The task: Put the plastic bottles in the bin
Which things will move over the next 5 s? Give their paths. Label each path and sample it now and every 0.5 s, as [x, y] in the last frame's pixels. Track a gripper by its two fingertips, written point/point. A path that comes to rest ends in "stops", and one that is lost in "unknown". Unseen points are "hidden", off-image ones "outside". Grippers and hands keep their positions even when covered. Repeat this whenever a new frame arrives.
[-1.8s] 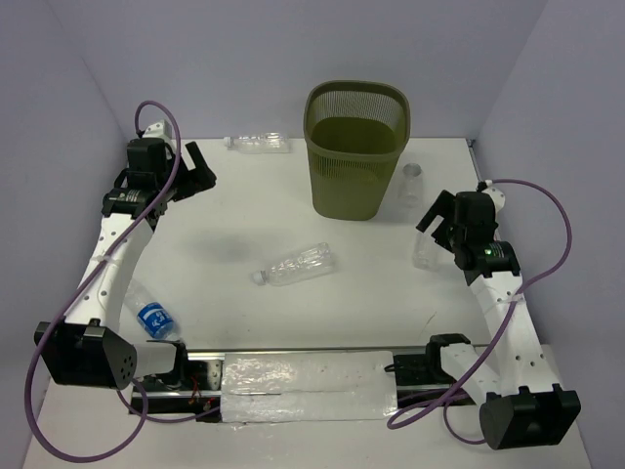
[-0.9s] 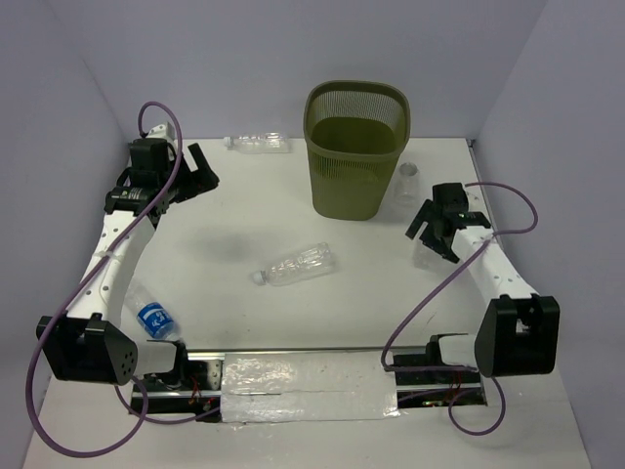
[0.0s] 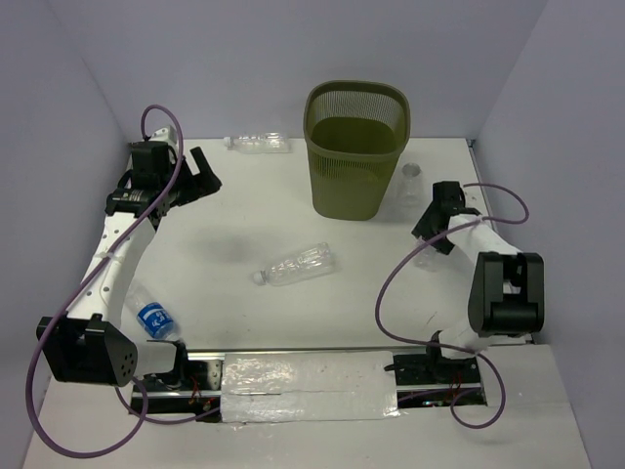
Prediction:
clear plastic bottle: [428, 244] [430, 135] [404, 97] [376, 112] hidden hidden hidden hidden hidden hidden hidden
bottle with blue label: [149, 312] [149, 312] [149, 312] [149, 312] [149, 312] [151, 312] [157, 298] [174, 218] [206, 163] [223, 162] [233, 165]
robot's left gripper: [189, 193]/[219, 182] [187, 197]/[217, 185] [161, 220]/[192, 202] [125, 243]/[153, 218] [120, 293]/[141, 267] [126, 313]/[144, 285] [138, 311]/[150, 292] [154, 212]/[171, 195] [190, 142]/[212, 131] [220, 141]/[239, 129] [226, 148]/[245, 137]
robot's right gripper: [420, 237]/[438, 249] [436, 153]/[457, 167] [376, 91]/[399, 102] [359, 100]/[394, 115] [372, 109]/[409, 124] [367, 126]/[403, 139] [367, 130]/[403, 142] [384, 127]/[422, 141] [299, 176]/[334, 163] [246, 190]/[278, 180] [220, 185]/[245, 178]

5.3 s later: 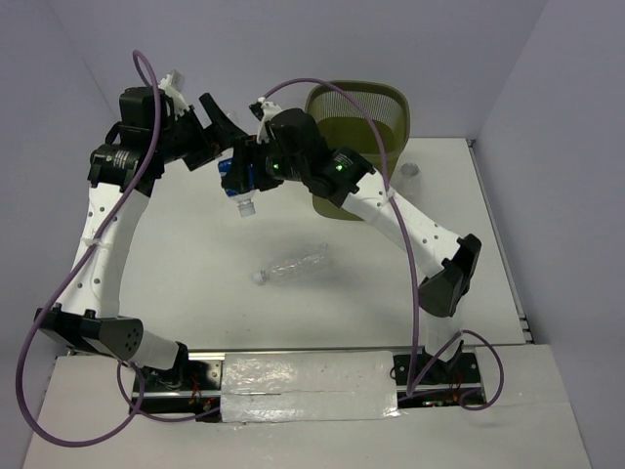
bottle with blue label: [235, 166] [296, 141] [358, 116] [342, 148] [336, 156] stops
clear wide-mouth bottle: [407, 185] [407, 185] [407, 185] [407, 185] [407, 185] [409, 185] [414, 186] [418, 164] [414, 94] [365, 123] [359, 171]
robot's left gripper: [222, 152]/[248, 136] [189, 162]/[218, 147] [216, 210]/[247, 204] [216, 211]/[248, 206] [202, 207]/[236, 201] [194, 199]/[230, 192] [193, 199]/[228, 191] [194, 199]/[229, 191] [202, 209]/[236, 202] [205, 213]/[238, 207] [200, 210]/[234, 203]
robot's right gripper: [223, 183]/[245, 178] [339, 109]/[364, 115] [348, 89]/[384, 98] [409, 105]/[446, 121] [424, 179]/[450, 199] [408, 175]/[432, 192] [401, 184]/[422, 200] [416, 183]/[437, 199] [399, 92]/[429, 107] [352, 99]/[387, 110] [340, 157]/[379, 159]

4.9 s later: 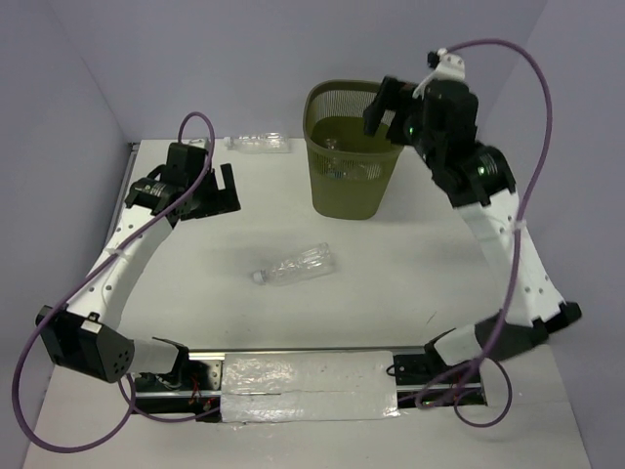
clear plastic bottle: [295, 265] [295, 265] [295, 267] [296, 268] [302, 268] [345, 174] [390, 67] [342, 128] [336, 154] stops
robot's left gripper: [205, 211]/[238, 205] [194, 201]/[228, 191] [193, 204]/[228, 193] [192, 204]/[227, 193] [192, 204]/[226, 193] [190, 201]/[224, 190] [199, 186]/[229, 168] [210, 155]/[232, 133] [224, 156]/[234, 131] [251, 152]/[254, 127] [257, 149]/[256, 130]
robot's right gripper: [364, 112]/[404, 119] [333, 265]/[360, 282] [309, 254]/[327, 280] [301, 247]/[318, 273] [304, 251]/[314, 264] [343, 160]/[358, 171] [391, 48]/[412, 62] [354, 82]/[391, 95] [384, 85]/[425, 100] [384, 108]/[426, 121] [386, 111]/[428, 124]

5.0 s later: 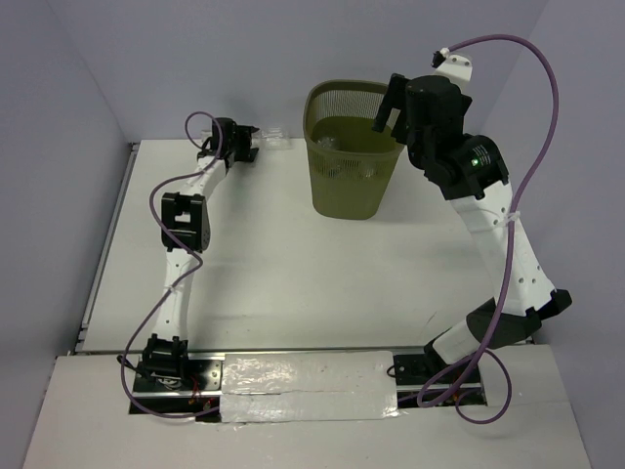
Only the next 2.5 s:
clear plastic bottle: [258, 139] [257, 148] [240, 65] [328, 79] [345, 118] [352, 140]
robot's left gripper: [257, 149]/[256, 130] [252, 151]/[254, 135] [230, 69]/[244, 56] [314, 80]/[330, 76] [328, 109]/[354, 102] [251, 88]/[288, 88]
robot's right gripper: [386, 111]/[428, 124] [392, 123]/[434, 136] [415, 144]/[456, 159] [430, 162]/[471, 180] [436, 175]/[477, 194] [420, 202]/[456, 220]

